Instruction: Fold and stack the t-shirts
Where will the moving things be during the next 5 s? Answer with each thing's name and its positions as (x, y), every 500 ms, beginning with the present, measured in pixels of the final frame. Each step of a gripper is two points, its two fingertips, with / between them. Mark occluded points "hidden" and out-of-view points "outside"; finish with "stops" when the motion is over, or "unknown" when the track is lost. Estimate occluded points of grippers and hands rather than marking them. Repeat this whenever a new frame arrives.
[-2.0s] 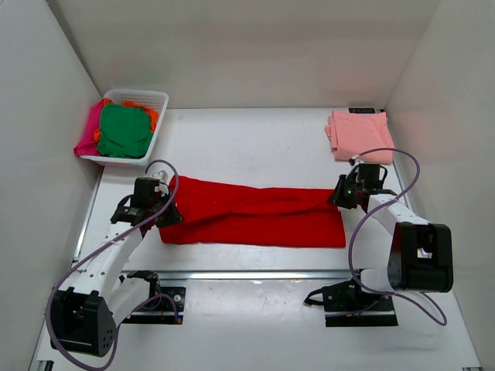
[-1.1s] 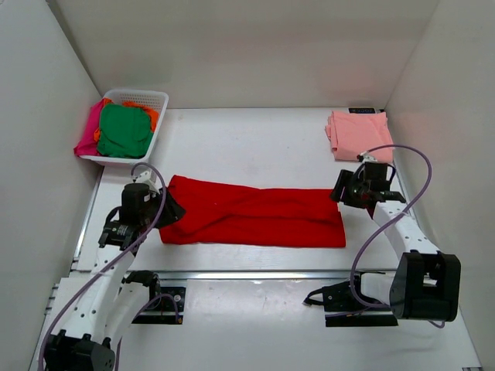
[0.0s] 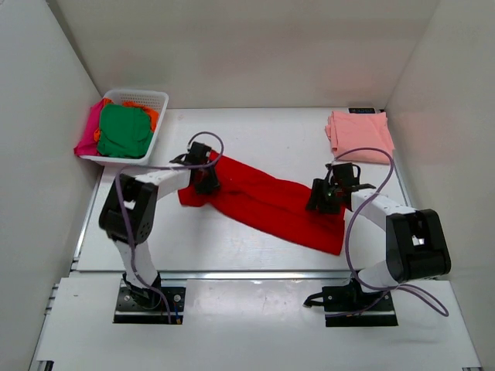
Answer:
red t-shirt: (263, 202) (261, 190) (249, 191) (248, 191) (248, 191) (248, 191) (247, 199) (246, 192) (247, 181) stops
robot's left gripper: (209, 190)/(219, 187) (233, 141)/(243, 139) (227, 135)/(237, 130) (212, 181)/(230, 179) (201, 250)/(218, 246) (221, 255)/(230, 253) (216, 272)/(216, 272) (215, 230)/(215, 230) (213, 198)/(213, 198) (217, 184)/(217, 184) (199, 181)/(214, 172)
robot's right gripper: (306, 208)/(317, 210) (272, 229)/(282, 232) (243, 236)/(256, 236) (270, 228)/(285, 227) (272, 255)/(286, 255) (274, 258)/(275, 258) (281, 275)/(281, 275) (278, 234)/(278, 234) (277, 201)/(277, 201) (276, 189)/(276, 189) (281, 171)/(293, 173)

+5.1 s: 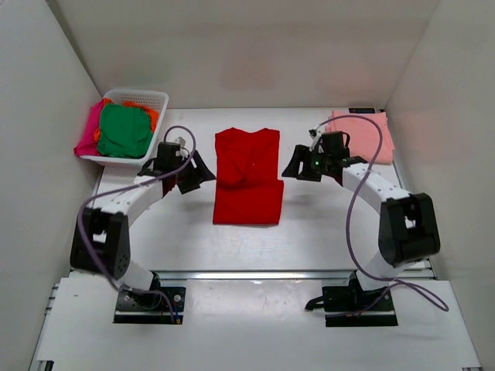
red t-shirt: (247, 178) (247, 178) (247, 178) (244, 184) (238, 194) (235, 198) (235, 200) (234, 203) (233, 203) (232, 190) (232, 179)
robot's left gripper: (199, 185)/(215, 177) (197, 226)/(213, 218) (211, 218)/(224, 211) (216, 222)/(216, 222) (207, 242)/(207, 242) (204, 242)/(204, 242) (203, 245)/(203, 245) (203, 248)/(203, 248) (201, 249)/(201, 249) (200, 212)/(200, 212) (197, 161)/(197, 161)
robot's right gripper: (283, 175)/(295, 177) (276, 224)/(287, 226) (273, 222)/(280, 224) (279, 230)/(279, 230) (274, 250)/(280, 250) (265, 247)/(265, 247) (277, 239)/(281, 239) (270, 254)/(277, 255) (263, 249)/(263, 249) (265, 211)/(265, 211) (264, 163)/(264, 163)

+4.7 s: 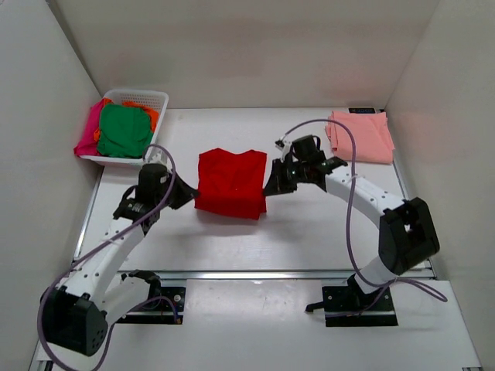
red t-shirt: (231, 184) (232, 176) (232, 171) (232, 171) (232, 171) (233, 171) (276, 151) (320, 134) (348, 128) (357, 129) (356, 132)
robot's left gripper: (197, 193)/(197, 193) (201, 148)/(202, 147) (201, 134)/(212, 125) (199, 145)/(211, 136) (214, 158)/(225, 151) (214, 159)/(225, 152) (209, 169)/(220, 161) (208, 165)/(219, 157) (209, 166)/(220, 158) (210, 169)/(220, 161) (212, 172)/(223, 164)
robot's right gripper: (263, 194)/(263, 194) (263, 151)/(263, 151) (264, 142)/(274, 144) (254, 162)/(270, 165) (241, 165)/(260, 169) (245, 172)/(245, 173) (291, 130)/(292, 130) (327, 125)/(328, 124) (366, 114)/(368, 114) (373, 121)/(374, 121) (372, 118)/(394, 115)

